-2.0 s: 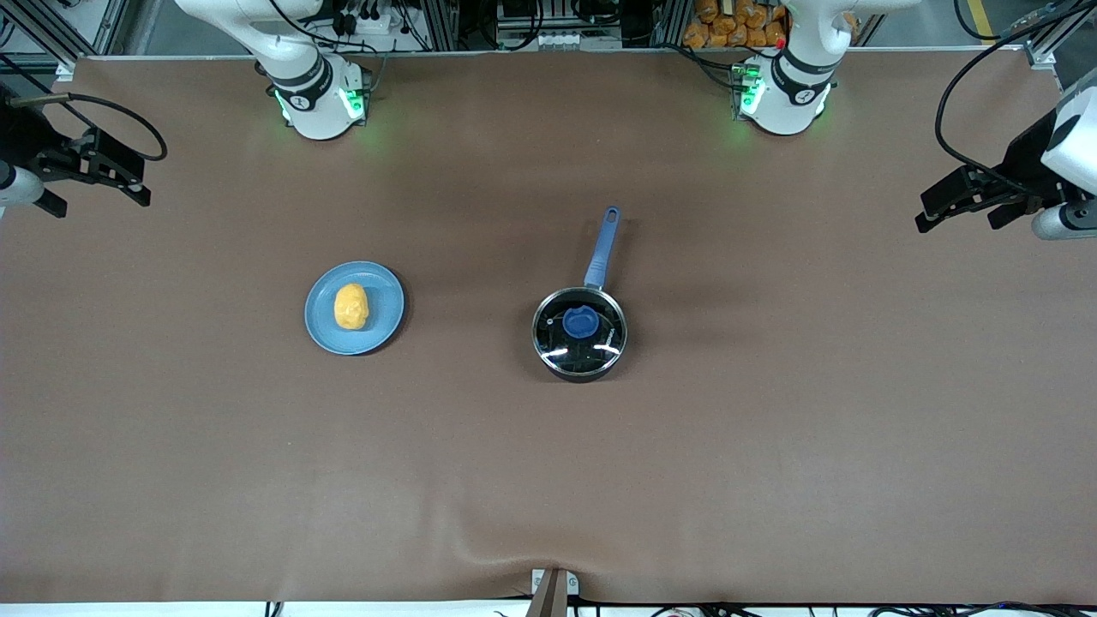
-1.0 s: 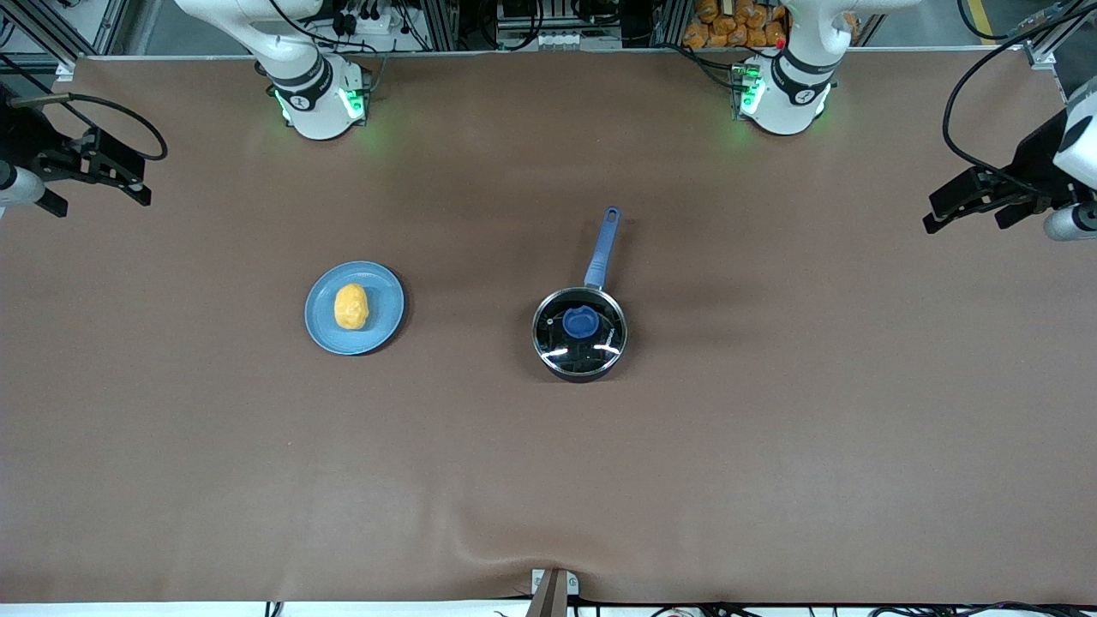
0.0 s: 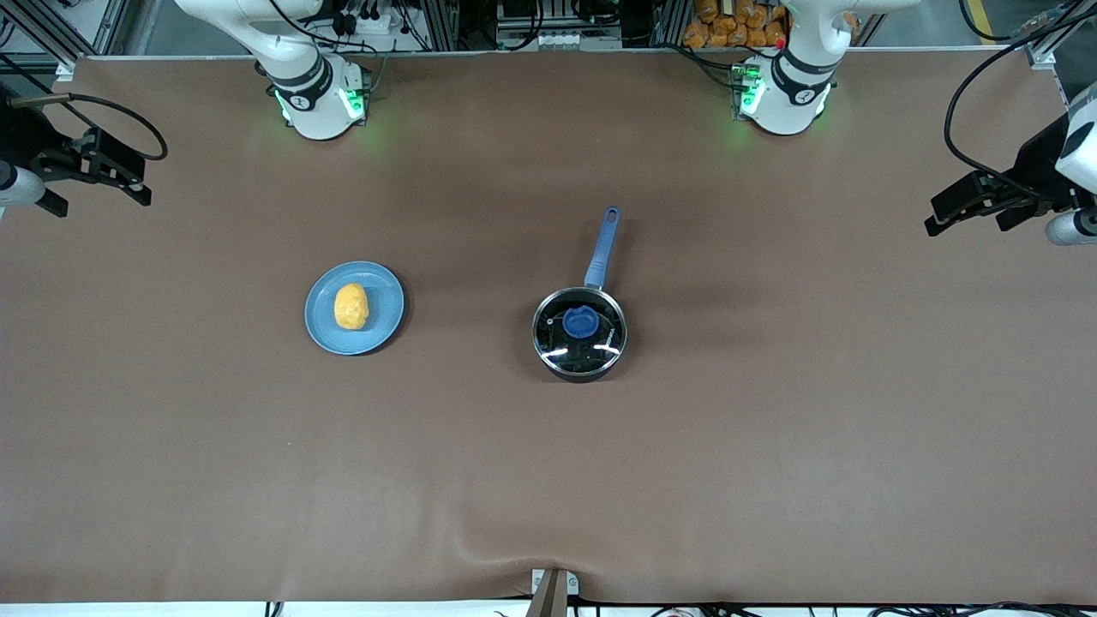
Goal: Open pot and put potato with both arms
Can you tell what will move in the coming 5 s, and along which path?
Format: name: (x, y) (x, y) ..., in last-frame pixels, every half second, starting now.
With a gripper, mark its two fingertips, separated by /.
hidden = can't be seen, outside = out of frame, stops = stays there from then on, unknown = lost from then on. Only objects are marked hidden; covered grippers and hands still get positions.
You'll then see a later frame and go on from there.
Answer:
robot's left gripper: (931, 231)/(996, 225) (900, 234)/(965, 229) (723, 259)/(782, 249) (603, 288)/(655, 277) (566, 301)/(615, 288) (563, 313)/(611, 300) (559, 323)/(605, 310) (558, 325)/(604, 311) (559, 326)/(605, 312) (560, 326)/(605, 312) (566, 326)/(597, 316)

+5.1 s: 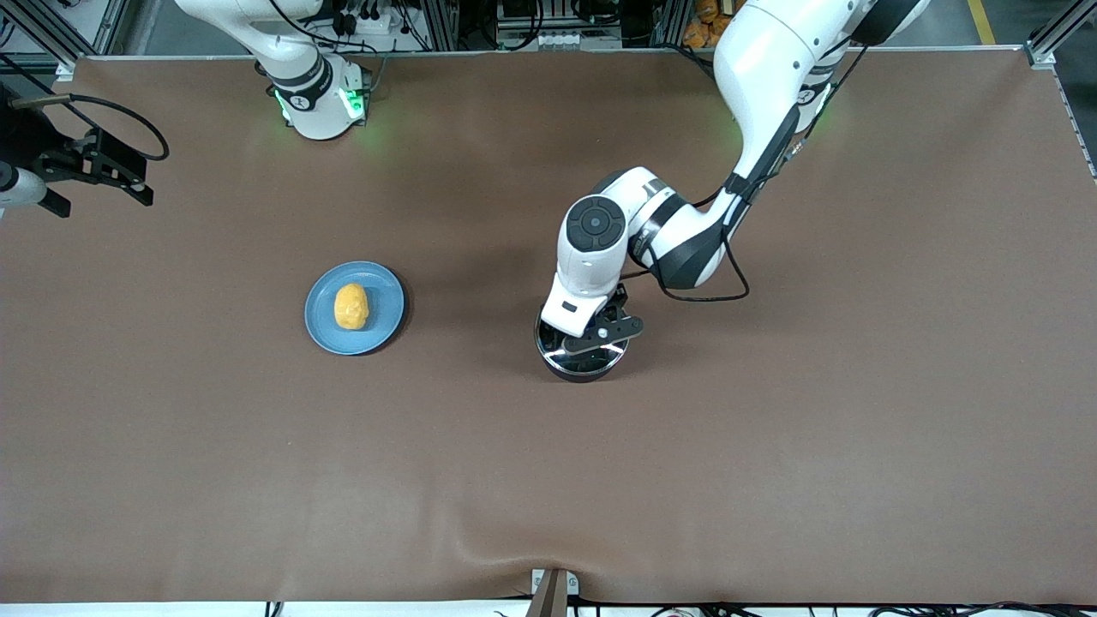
glass lid with blue knob: (581, 331) (588, 335) (632, 343) (731, 337) (798, 327) (797, 338) (796, 349) stops
yellow potato: (351, 307) (351, 307) (351, 307) (351, 307) (351, 307) (351, 307) (351, 307) (351, 307) (353, 307) (370, 311) (439, 323)
robot's left gripper: (566, 326)/(597, 317) (563, 330)/(595, 320) (609, 342)/(643, 327) (718, 333)/(753, 322) (812, 311)/(847, 305) (792, 330)/(824, 326) (790, 342)/(821, 340) (785, 345)/(815, 344) (784, 347)/(827, 346) (824, 339)/(875, 335) (861, 302)/(920, 294)
robot's right gripper: (72, 210)/(148, 199) (72, 211)/(148, 200) (98, 245)/(168, 235) (151, 297)/(213, 287) (222, 323)/(277, 314) (288, 326)/(335, 320) (316, 311)/(360, 308) (322, 308)/(364, 305) (333, 308)/(359, 307) (344, 312)/(371, 311) (417, 325)/(445, 328)

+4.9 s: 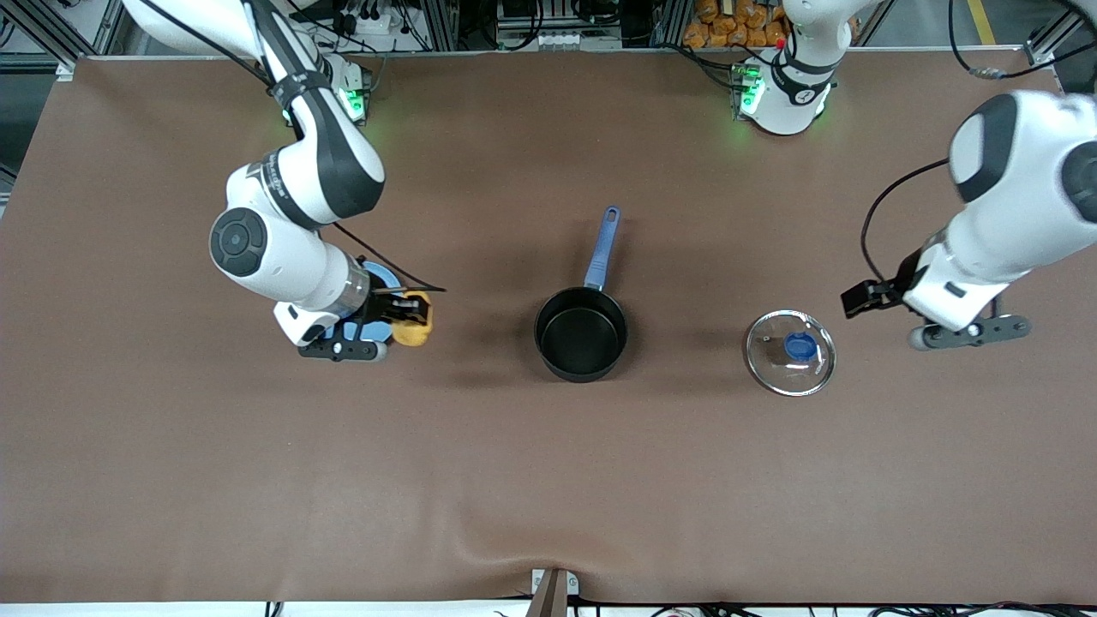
yellow potato: (411, 319) (526, 334) (552, 331) (578, 329) (590, 329) stops
robot's left gripper: (850, 313)/(907, 305) (915, 270)/(977, 260) (929, 261)/(994, 251) (928, 260)/(993, 251) (926, 260)/(991, 251) (926, 239)/(997, 229) (951, 216)/(1023, 207) (948, 216)/(1019, 208) (950, 217)/(1021, 208) (932, 232)/(1000, 224) (923, 234)/(991, 227)
robot's right gripper: (396, 319)/(424, 320) (511, 331)/(540, 336) (566, 322)/(594, 328) (572, 324)/(599, 328) (575, 329)/(601, 333) (574, 331)/(600, 334) (561, 329)/(603, 335) (546, 315)/(597, 324) (430, 338)/(485, 354) (279, 313)/(334, 337) (156, 284)/(220, 298)

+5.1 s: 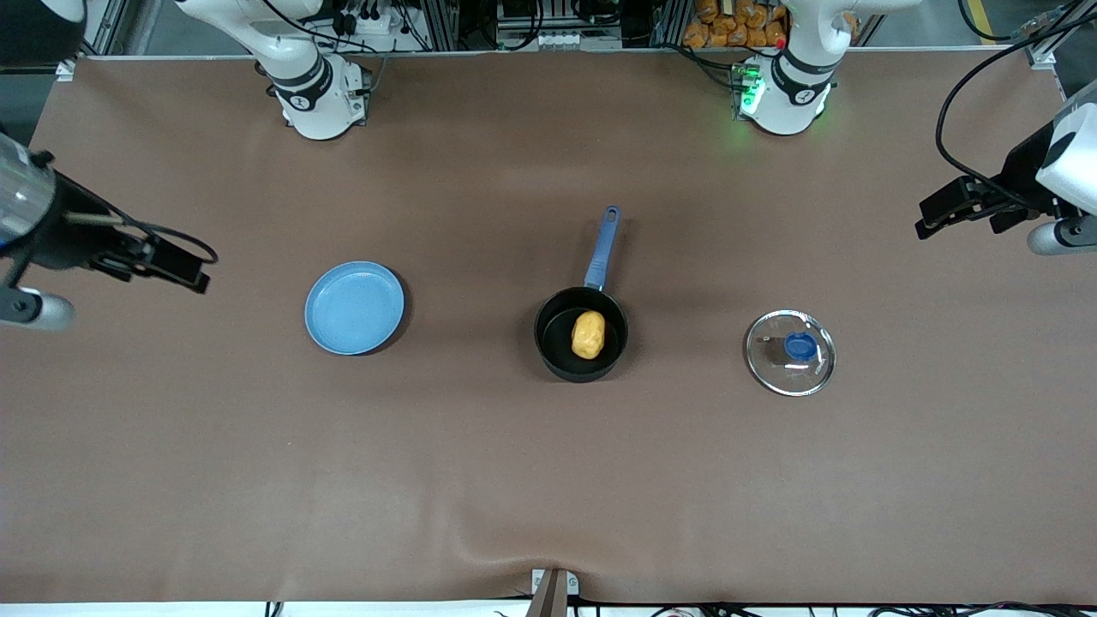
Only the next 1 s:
robot's right gripper: (137, 275)/(205, 286) (106, 224)/(177, 234) (102, 208)/(173, 213)

